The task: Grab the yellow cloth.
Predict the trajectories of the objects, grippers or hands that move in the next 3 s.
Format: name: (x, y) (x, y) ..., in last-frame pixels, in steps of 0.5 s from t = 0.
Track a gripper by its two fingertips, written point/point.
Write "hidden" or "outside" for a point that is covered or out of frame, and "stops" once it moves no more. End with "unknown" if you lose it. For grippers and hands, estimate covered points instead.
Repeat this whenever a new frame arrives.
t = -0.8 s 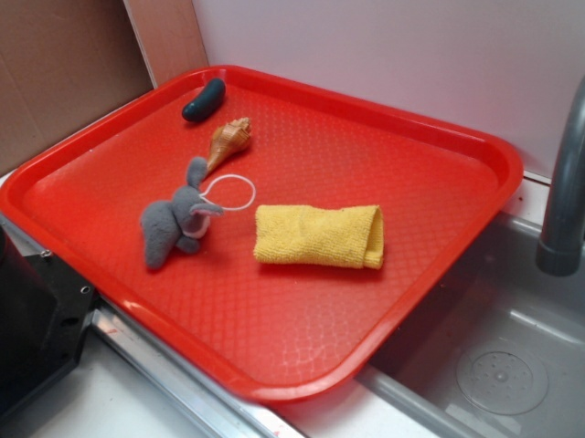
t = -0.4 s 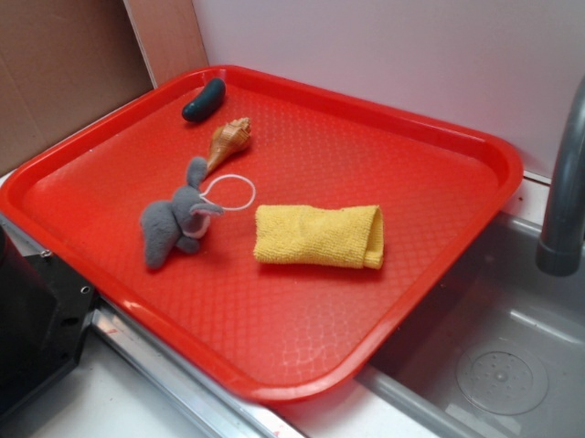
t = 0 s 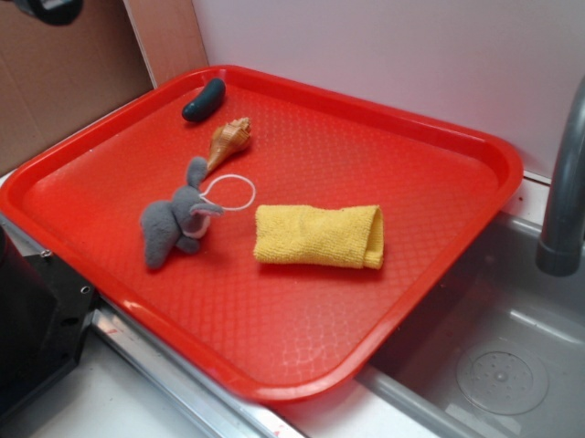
robot's right gripper: outside/(69, 16) (148, 53)/(172, 88) (253, 119)/(272, 164) (302, 196)/(316, 245) (315, 215)/(324, 250) (320, 227)/(328, 248) (287, 185)/(299, 195)

